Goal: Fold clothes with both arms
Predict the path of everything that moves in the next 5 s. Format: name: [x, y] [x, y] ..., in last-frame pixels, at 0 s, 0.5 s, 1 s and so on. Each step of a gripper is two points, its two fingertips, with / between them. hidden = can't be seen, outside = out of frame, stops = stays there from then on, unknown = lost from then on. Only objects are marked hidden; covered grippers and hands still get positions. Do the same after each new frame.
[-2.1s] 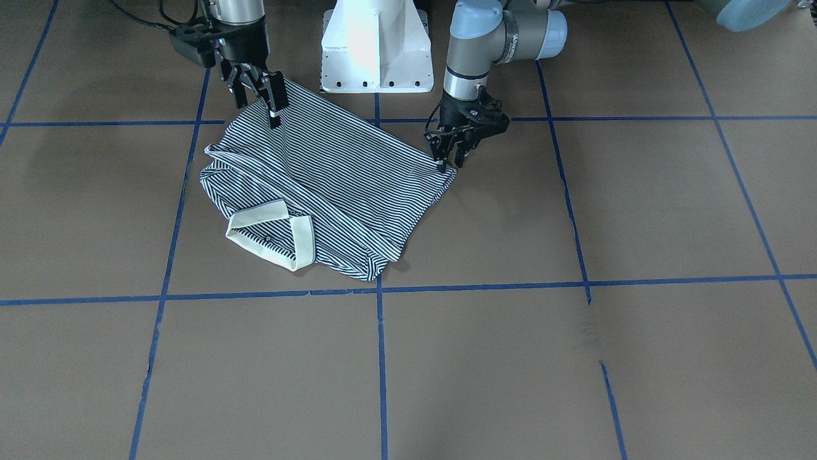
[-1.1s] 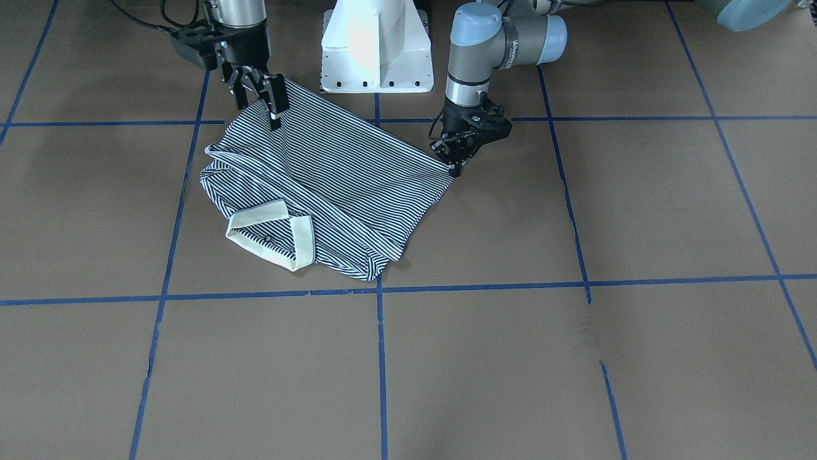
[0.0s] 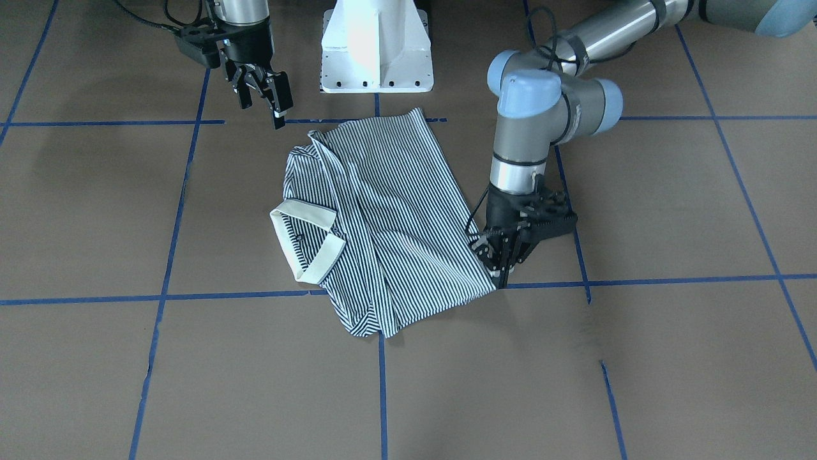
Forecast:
striped shirt with white collar: [383, 226] [391, 240] [399, 254] [403, 261] stops
robot's left gripper: [497, 301]/[496, 301] [502, 366]/[493, 370] [520, 302]/[502, 305] [521, 286]/[504, 289] [516, 282]/[498, 286] [513, 280]/[496, 283] [512, 279]/[495, 283] stops
robot's right gripper: [279, 127]/[249, 109] [290, 124]/[259, 106] [325, 135]/[289, 121] [357, 144]/[313, 139] [376, 153]/[333, 154] [382, 158]/[341, 159] [382, 154]/[341, 156] [376, 153]/[336, 154] [351, 149]/[311, 152] [326, 144]/[284, 149] [371, 162]/[330, 167]

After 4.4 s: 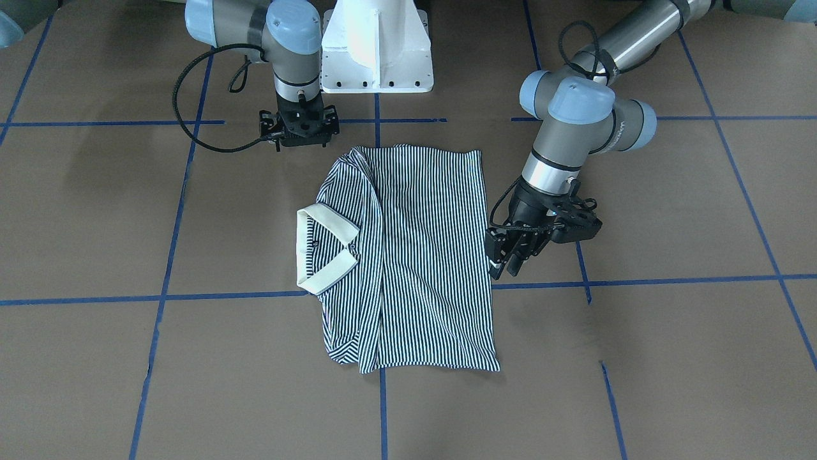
robot's left gripper: [509, 277]/[492, 280] [508, 276]/[491, 278] [507, 275]/[490, 278] [507, 274]/[490, 277] [505, 273]/[488, 276] [501, 268]/[484, 271] [502, 264]/[485, 266] [504, 259]/[487, 262] stops
robot's right gripper: [323, 144]/[282, 148] [364, 158]/[322, 163] [389, 175]/[348, 180] [378, 178]/[337, 183] [359, 178]/[318, 182] [319, 167]/[277, 172] [357, 180]/[313, 185] [380, 196]/[337, 200] [376, 208]/[333, 211] [373, 211]/[330, 214] [343, 216]/[299, 220]

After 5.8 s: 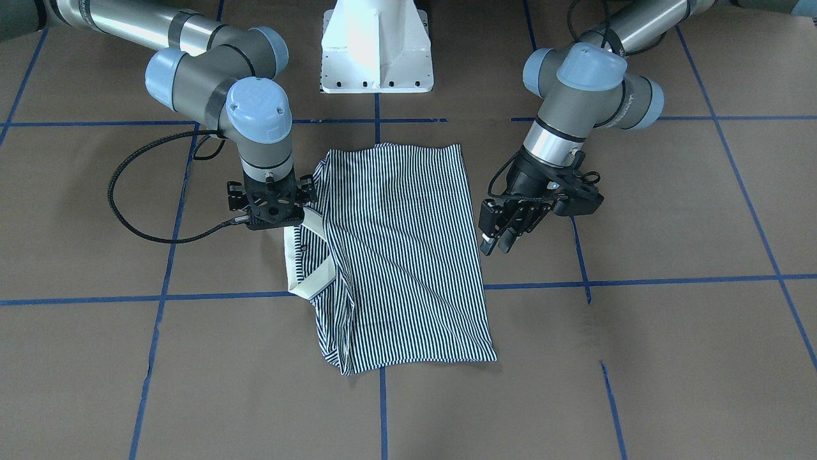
robot's left gripper: [500, 253]/[483, 255] [500, 249]/[483, 251] [501, 248]/[484, 251] [503, 247]/[486, 249] [501, 245]/[484, 246] [498, 242]/[481, 243] [496, 241]/[478, 243] [494, 241]/[477, 242] [495, 241]/[478, 243] [495, 240]/[478, 242] [476, 195]/[461, 196]
robot's right gripper: [304, 212]/[258, 217] [348, 263]/[301, 266] [349, 299]/[301, 301] [313, 317]/[261, 321] [340, 248]/[295, 240] [354, 186]/[327, 174] [354, 171]/[332, 159] [343, 169]/[321, 157] [336, 166]/[326, 160] [334, 160]/[333, 160] [331, 154]/[330, 153]

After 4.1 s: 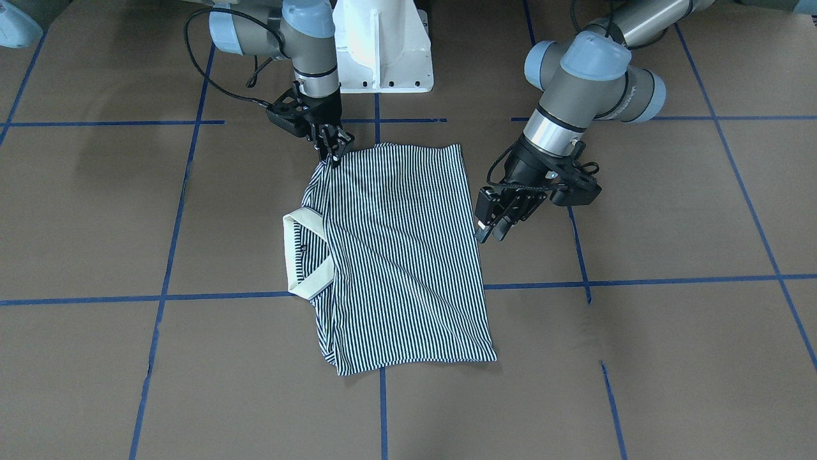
striped shirt with white collar: [392, 259] [392, 258] [392, 257] [392, 257] [392, 257] [392, 257] [392, 257] [392, 256] [387, 240] [382, 225] [378, 211]
robot's left gripper: [495, 241]/[478, 243] [492, 236]/[475, 238] [474, 176]/[459, 178] [462, 152]/[447, 155] [461, 151]/[446, 155] [464, 154]/[449, 158] [463, 155]/[449, 159] [458, 150]/[445, 154] [457, 150]/[445, 152] [448, 146]/[447, 146] [437, 102]/[436, 102]
robot's right gripper: [332, 164]/[330, 162] [334, 157]/[333, 157] [331, 153]/[331, 153] [332, 153]/[331, 152] [332, 153]/[331, 152] [332, 153]/[331, 152] [332, 153]/[331, 152] [332, 153]/[331, 152] [332, 153]/[331, 152] [332, 150]/[331, 150] [322, 108]/[321, 107]

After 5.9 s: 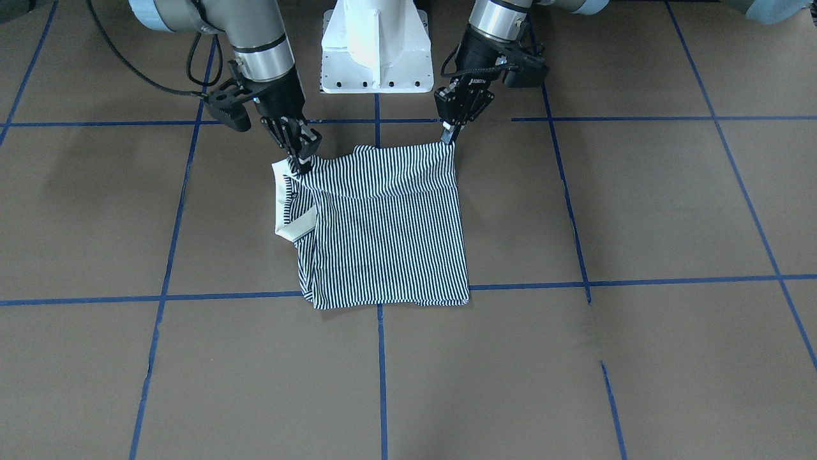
striped shirt with white collar: [378, 229] [376, 242] [374, 256] [373, 269] stops
robot's left gripper: [445, 143]/[445, 143] [455, 197]/[454, 197] [458, 238]/[458, 239] [483, 299]/[473, 303] [489, 281]/[473, 283] [545, 242]/[532, 241] [719, 230]/[701, 226] outside outside outside outside
robot's right gripper: [307, 170]/[306, 169] [309, 225]/[308, 224] [315, 272]/[314, 272] [318, 335]/[305, 328] [283, 329]/[245, 311] [162, 303]/[118, 292] outside outside outside outside outside

